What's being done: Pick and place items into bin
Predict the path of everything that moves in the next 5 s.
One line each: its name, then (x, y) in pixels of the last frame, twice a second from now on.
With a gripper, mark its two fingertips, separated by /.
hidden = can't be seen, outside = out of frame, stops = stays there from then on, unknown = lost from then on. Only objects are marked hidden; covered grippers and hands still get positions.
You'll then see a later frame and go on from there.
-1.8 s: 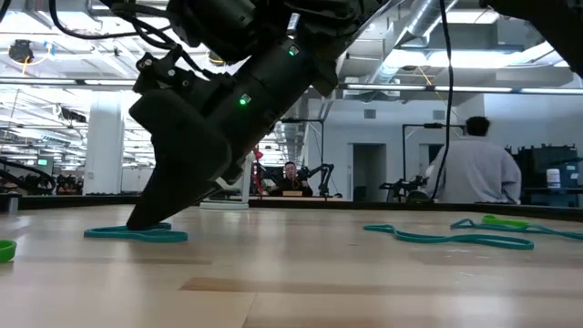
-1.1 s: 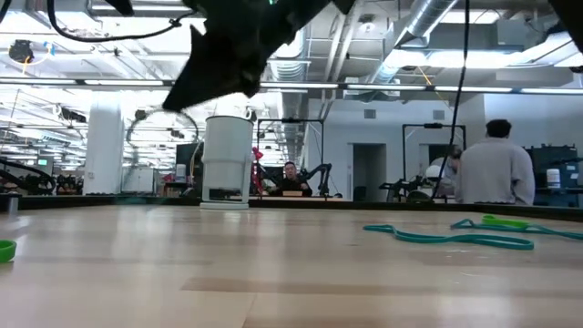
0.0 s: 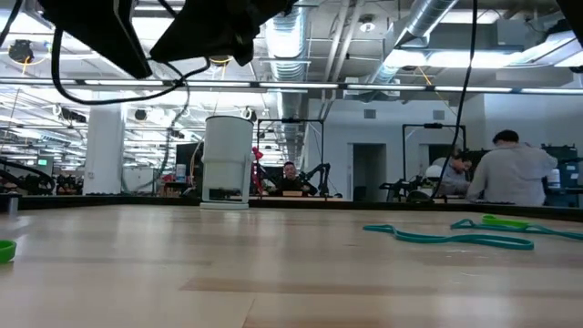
teal rubber band: (160, 128) (134, 115) (130, 110) (80, 102) hidden hidden hidden hidden hidden hidden hidden
robot's left gripper: (148, 76)/(143, 78) (150, 82)/(147, 84) (133, 83)/(133, 83) outside outside outside outside outside outside outside outside
robot's right gripper: (156, 56)/(156, 56) (157, 58)/(157, 58) (168, 71)/(171, 73) (196, 106)/(201, 108) (213, 136)/(217, 137) (207, 132)/(212, 133) (208, 133)/(213, 134) (196, 123)/(199, 126) (185, 100)/(187, 108) (352, 97)/(351, 100) (410, 14)/(410, 20)

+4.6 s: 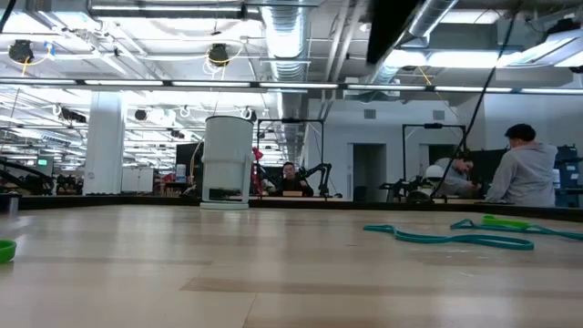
teal rubber band: (517, 229) (517, 229) (509, 226) (465, 212) (422, 198) (373, 184) (304, 168) (316, 168) (315, 167) (310, 164) (301, 163)
robot's left gripper: outside outside (282, 112)/(279, 110) (291, 119)/(288, 119) (286, 127)/(284, 126) (299, 103)/(297, 100) (304, 88)/(303, 85) (299, 100)/(298, 98) (286, 122)/(286, 122) (293, 111)/(294, 110) (288, 118)/(288, 118)
robot's right gripper: (370, 65)/(370, 69) (414, 40)/(413, 46) (443, 202)/(443, 202) (474, 229)/(474, 229) (466, 232)/(467, 232) (331, 118)/(331, 118) (300, 118)/(300, 118) (297, 110)/(297, 110) (296, 106)/(296, 106) (290, 94)/(290, 94) (291, 97)/(292, 97)

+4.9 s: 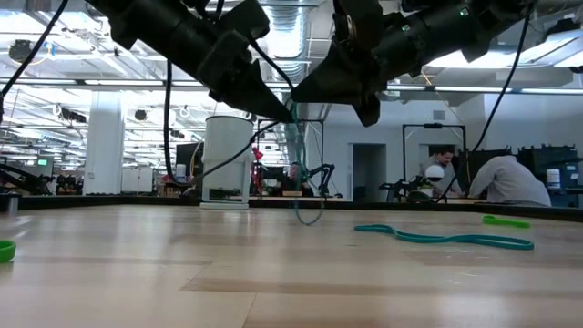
teal rubber band: (304, 162) (269, 151) (153, 74) hidden hidden hidden hidden hidden hidden hidden hidden
green rubber band: (506, 221) (506, 221) (506, 221) (506, 221) (506, 221) (506, 221) (506, 221) (506, 221) (506, 221) (497, 221) (484, 221)
robot's left gripper: (290, 116)/(290, 116) (288, 116)/(288, 116) (157, 15)/(157, 15) outside outside outside outside outside (163, 6)/outside stops
robot's right gripper: (291, 96)/(291, 96) (293, 101)/(297, 108) (311, 125)/(314, 131) (314, 131)/(317, 137) (319, 144)/(323, 149) (323, 153)/(326, 156) (332, 162)/(333, 165) (430, 205)/(432, 205) (484, 219)/(489, 217) (485, 217)/(492, 215) (493, 232)/(500, 230)

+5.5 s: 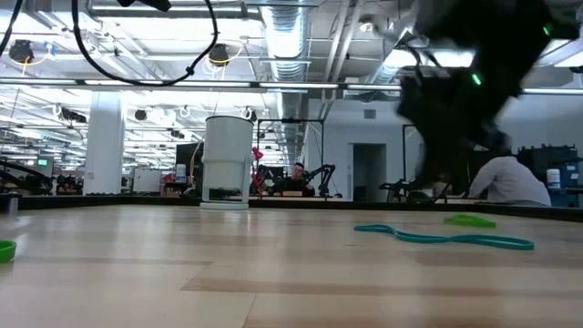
green rubber band: (470, 220) (470, 222) (470, 222) (470, 222) (470, 222) (456, 217) (358, 155) (298, 114) stops
robot's left gripper: (168, 8)/(165, 2) (167, 13)/(163, 7) (162, 67)/(160, 63) (171, 70)/(168, 65) (170, 70)/(167, 65) (171, 70)/(168, 65) (183, 56)/(180, 53) (239, 45)/(236, 46) (281, 81)/(282, 84) (283, 87)/(284, 90) (280, 95)/(282, 104)
robot's right gripper: (419, 191)/(419, 191) (368, 141)/(368, 141) (450, 197)/(456, 195) (460, 222)/(470, 220) (467, 226)/(476, 224) (466, 230)/(467, 230) (336, 139)/(336, 139) (292, 93)/(292, 93) stops

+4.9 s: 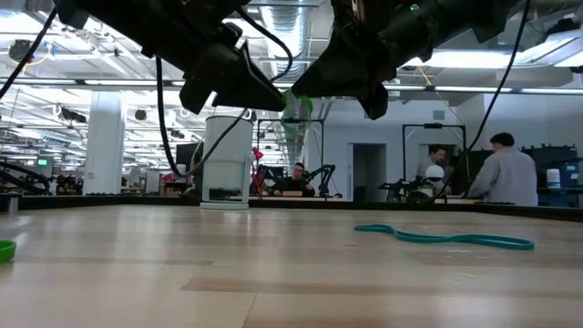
green rubber band: (296, 113) (298, 108) (300, 106) (304, 113) (309, 126) (301, 121) (304, 111) (303, 112) (307, 108) (305, 104) (303, 104)
robot's left gripper: (280, 97)/(282, 105) (290, 93)/(293, 100) (296, 95)/(297, 97) (289, 103)/(291, 106) (279, 108)/(285, 111) (283, 103)/(287, 106) (288, 95)/(293, 98) (286, 100)/(290, 104) (285, 97)/(290, 101) (291, 91)/(295, 93) (294, 92)/(294, 92)
robot's right gripper: (293, 92)/(293, 92) (292, 90)/(292, 90) (291, 89)/(291, 89) (292, 90)/(292, 90) (301, 106)/(301, 106) (296, 98)/(296, 98) (293, 93)/(293, 93) stops

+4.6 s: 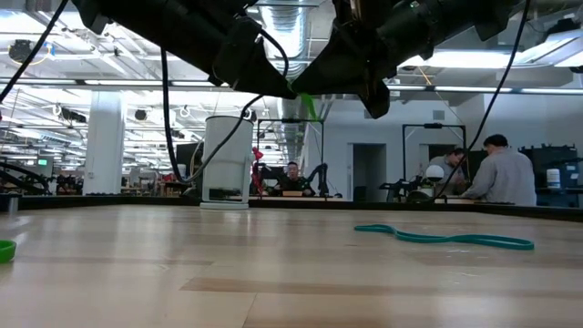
green rubber band: (304, 103) (303, 104) (302, 105) (298, 113) (296, 117) (299, 114) (295, 104) (290, 96) hidden hidden hidden
robot's left gripper: (291, 91)/(294, 92) (294, 92)/(294, 92) (286, 103)/(290, 106) (287, 108)/(289, 111) (271, 132)/(273, 137) (288, 112)/(292, 112) (293, 102)/(297, 102) (292, 93)/(292, 93) (286, 100)/(286, 100) (220, 50)/(220, 50) outside
robot's right gripper: (292, 90)/(293, 90) (292, 90)/(292, 90) (292, 86)/(292, 86) (288, 95)/(288, 95) (289, 90)/(289, 90) (292, 92)/(292, 92) (292, 92)/(292, 92) (290, 93)/(291, 95) (290, 85)/(292, 98) (298, 91)/(301, 107) (308, 97)/(311, 112)

